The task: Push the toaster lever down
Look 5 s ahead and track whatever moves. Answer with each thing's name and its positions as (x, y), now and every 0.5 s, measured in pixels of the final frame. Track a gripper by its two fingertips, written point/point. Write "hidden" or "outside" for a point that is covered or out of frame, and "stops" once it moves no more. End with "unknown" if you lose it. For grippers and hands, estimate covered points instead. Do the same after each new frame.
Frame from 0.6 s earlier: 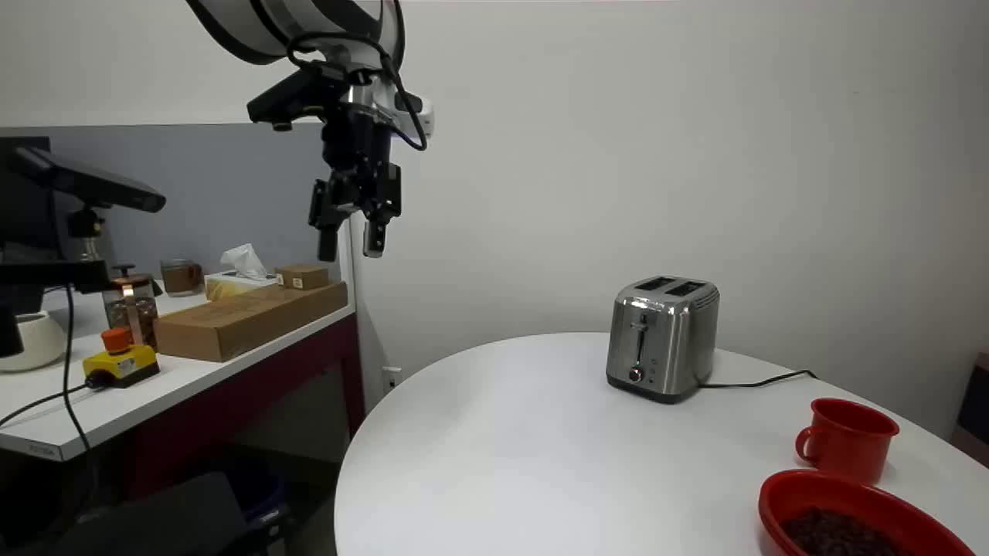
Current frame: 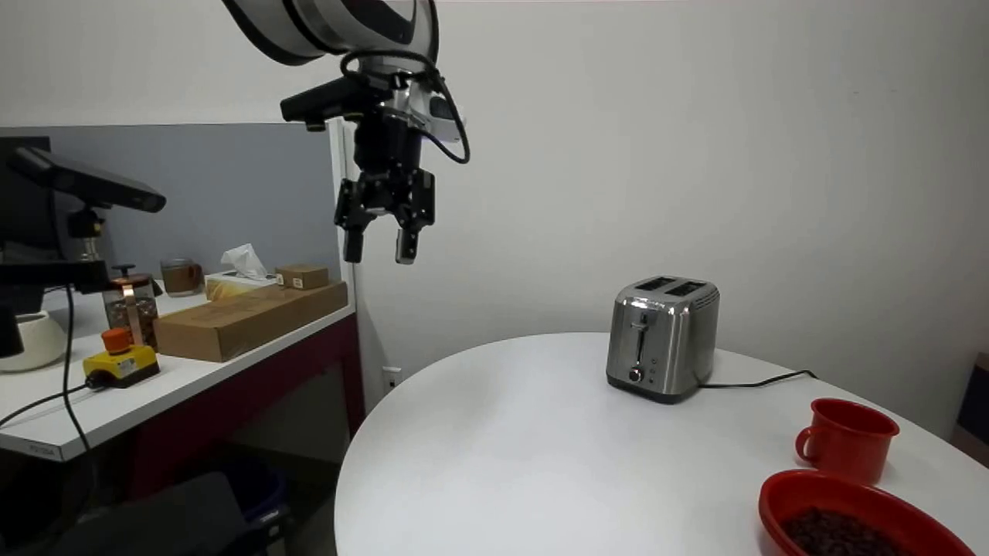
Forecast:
toaster lever: (638, 326) (638, 326) (638, 326) (638, 326) (638, 326) (638, 326) (638, 326) (638, 326) (638, 330) (636, 342) (635, 358)
gripper: (406, 263)/(358, 263) (493, 264)/(436, 257) (561, 264)/(500, 262) (629, 276)/(567, 283) (659, 278)/(604, 288) (666, 288)/(629, 292) (647, 305)/(640, 305) (636, 316)/(636, 316) (640, 325)/(639, 325) (641, 335)/(641, 335) (637, 356)/(637, 356)

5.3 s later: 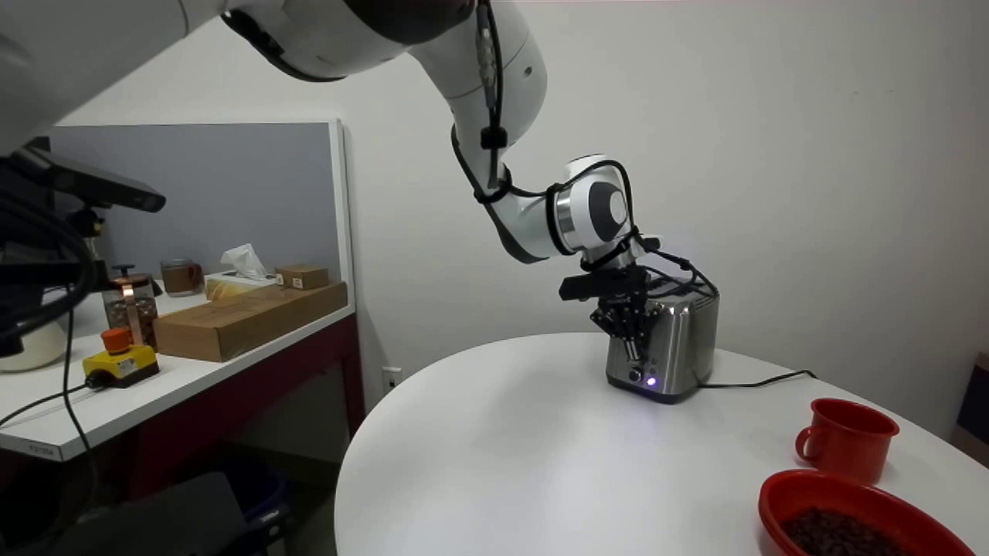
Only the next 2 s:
gripper: (637, 357)/(637, 357) (626, 349)/(606, 345) (598, 317)/(553, 304) (569, 304)/(512, 292) (580, 314)/(512, 309)

